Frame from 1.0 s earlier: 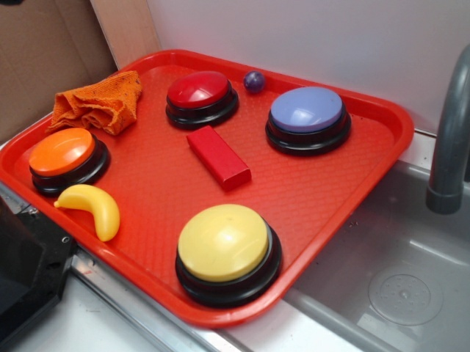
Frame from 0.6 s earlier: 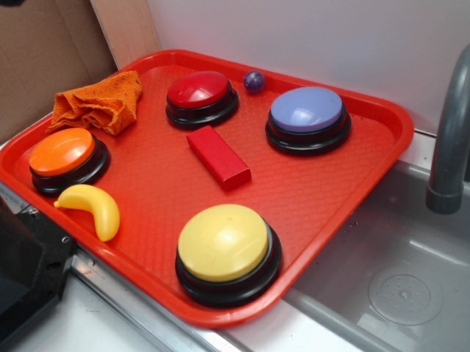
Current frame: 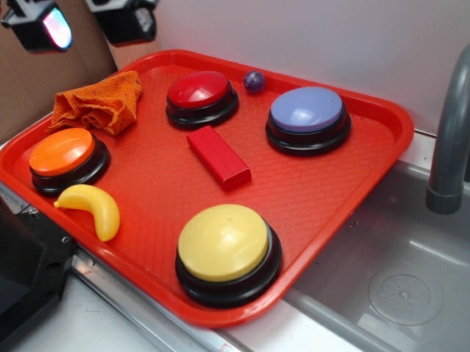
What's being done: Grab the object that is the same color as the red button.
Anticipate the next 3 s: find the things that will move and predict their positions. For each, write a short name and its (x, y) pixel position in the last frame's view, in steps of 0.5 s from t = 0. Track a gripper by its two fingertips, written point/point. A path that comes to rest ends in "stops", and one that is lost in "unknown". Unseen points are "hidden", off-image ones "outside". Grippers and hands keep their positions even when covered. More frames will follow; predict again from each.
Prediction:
red rectangular block: (219, 158) (219, 158) (219, 158) (216, 151) (200, 119) (185, 87) (170, 54)
robot's right gripper: (71, 49)/(135, 39) (165, 112)/(232, 88) (209, 162)/(269, 143) (211, 183)/(265, 163) (211, 183)/(253, 169) (183, 119)/(226, 120) (151, 58)/(185, 64)

